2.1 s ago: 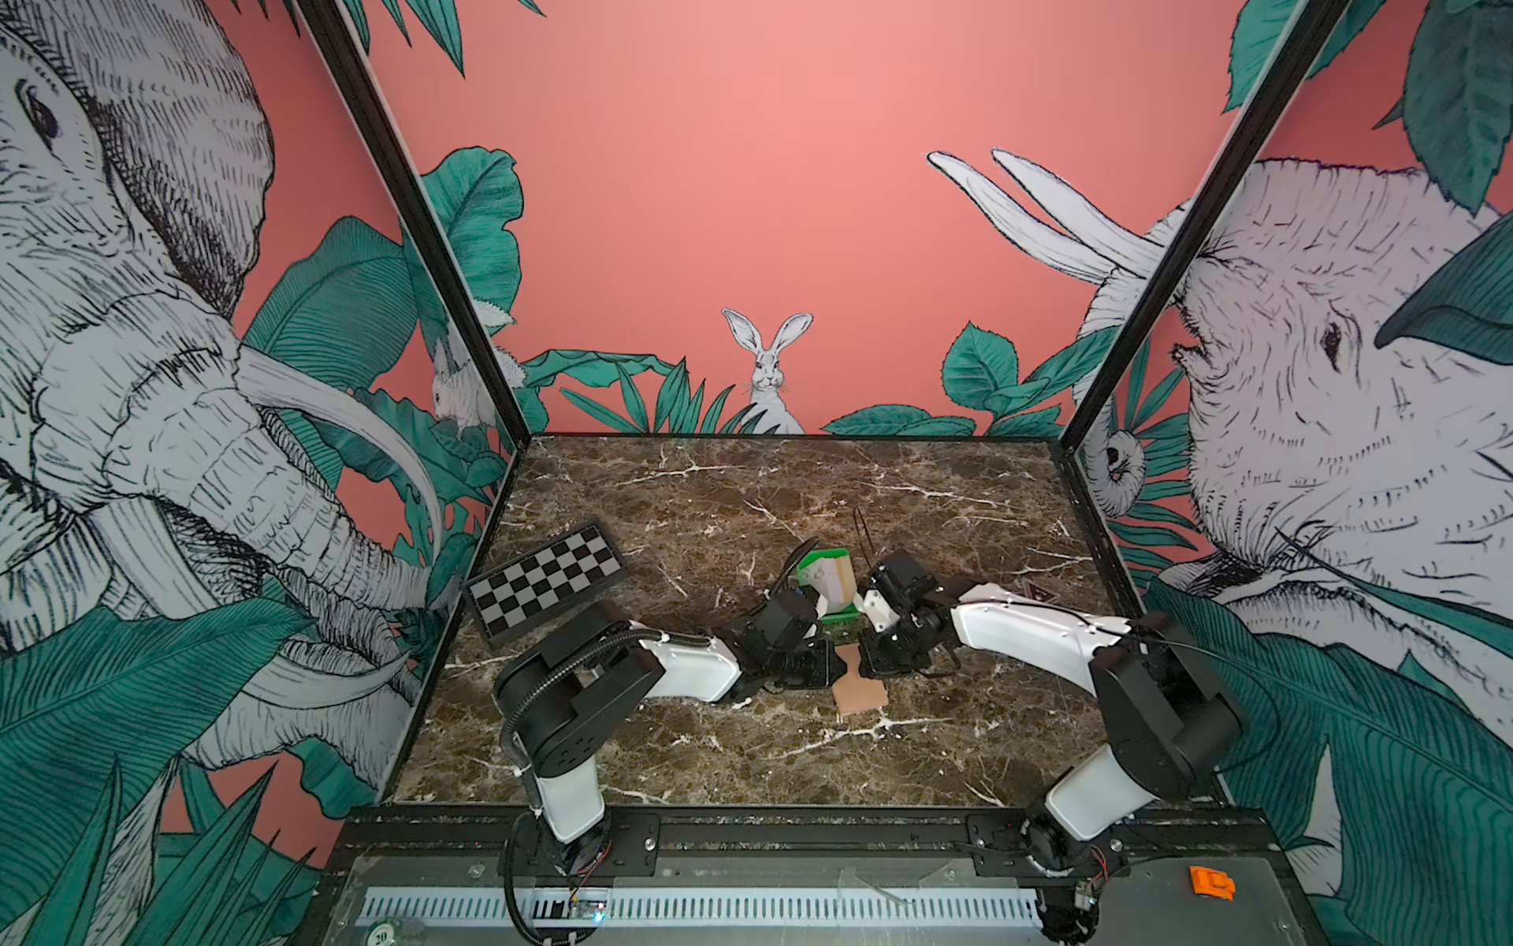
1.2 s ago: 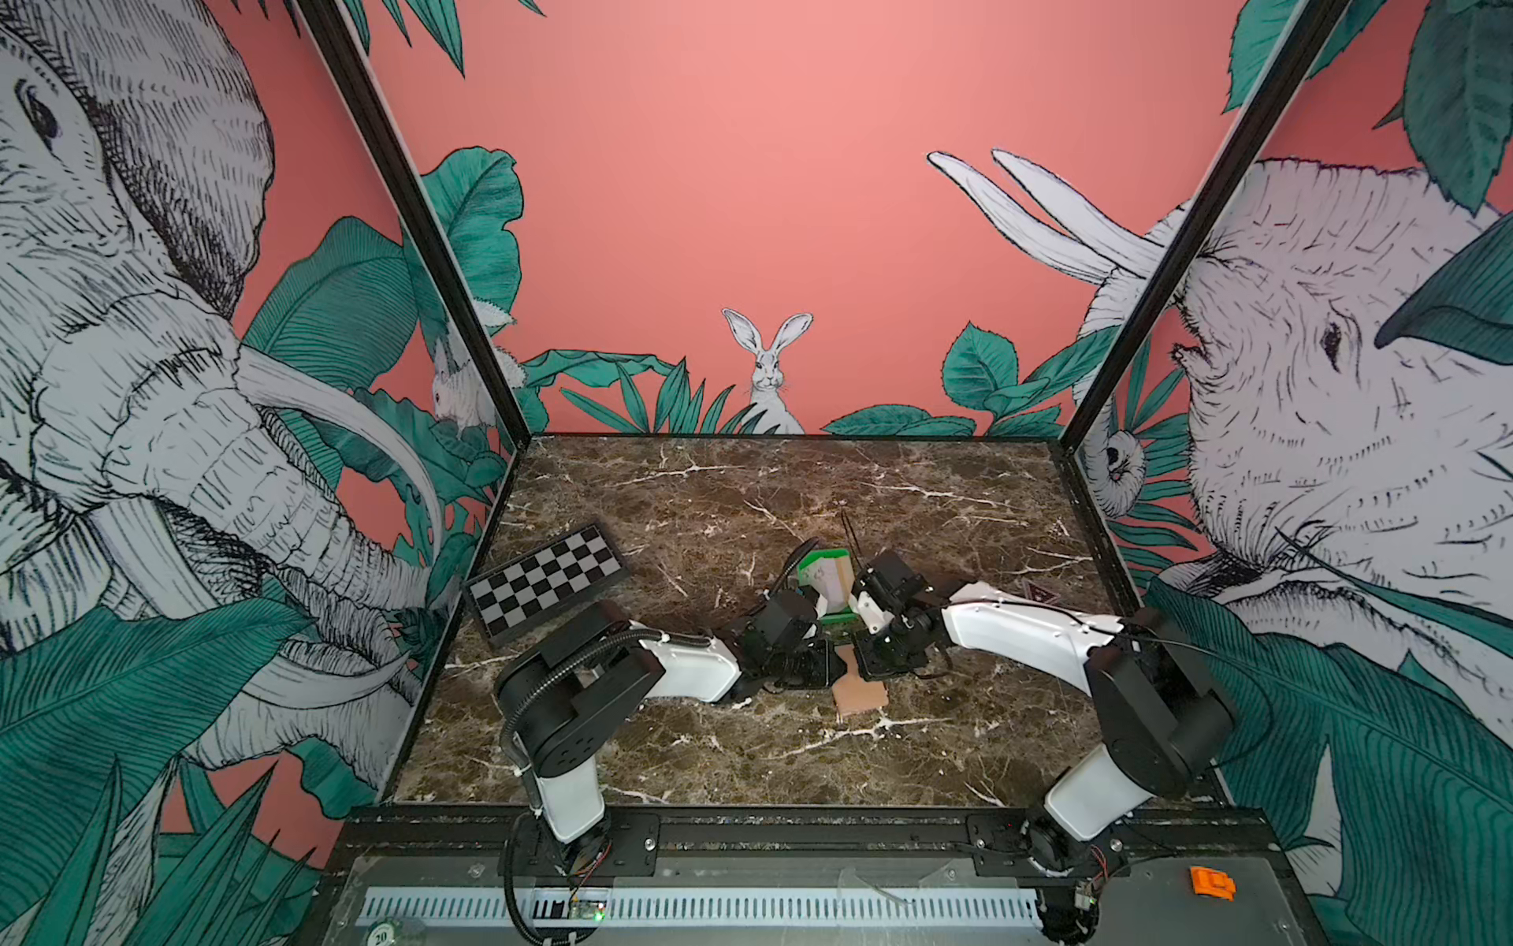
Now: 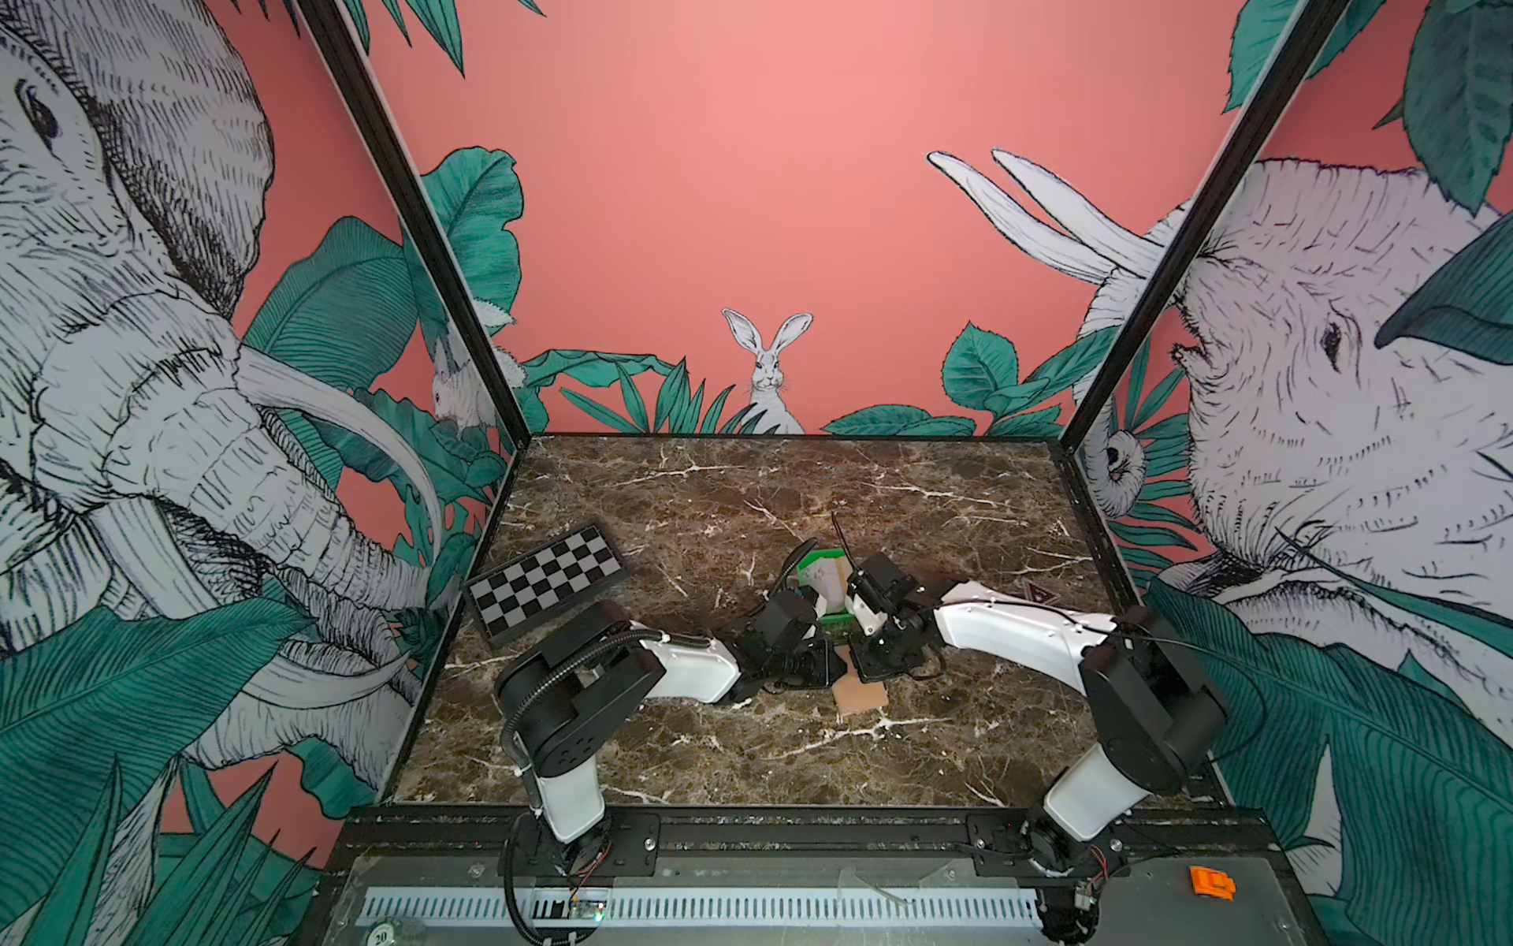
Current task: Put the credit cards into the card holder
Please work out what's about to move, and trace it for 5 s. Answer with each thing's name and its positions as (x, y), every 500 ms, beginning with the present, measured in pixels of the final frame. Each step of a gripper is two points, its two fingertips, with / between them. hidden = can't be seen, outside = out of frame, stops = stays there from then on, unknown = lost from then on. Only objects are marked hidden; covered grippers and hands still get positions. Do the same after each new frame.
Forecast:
robot's left gripper: (841, 671)/(847, 671) (841, 672)/(846, 671) (840, 672)/(846, 671) (840, 672)/(846, 671) (826, 669)/(837, 669) (736, 610)/(788, 608) (647, 601)/(702, 590) (572, 585)/(635, 581) (566, 580)/(626, 579) (568, 562)/(626, 561) (583, 558)/(639, 561)
robot's right gripper: (861, 674)/(864, 674) (861, 675)/(864, 674) (861, 675)/(864, 674) (868, 671)/(873, 669) (873, 650)/(897, 645) (884, 630)/(941, 622) (906, 605)/(962, 605) (963, 567)/(1021, 578) (984, 574)/(1043, 582) stops

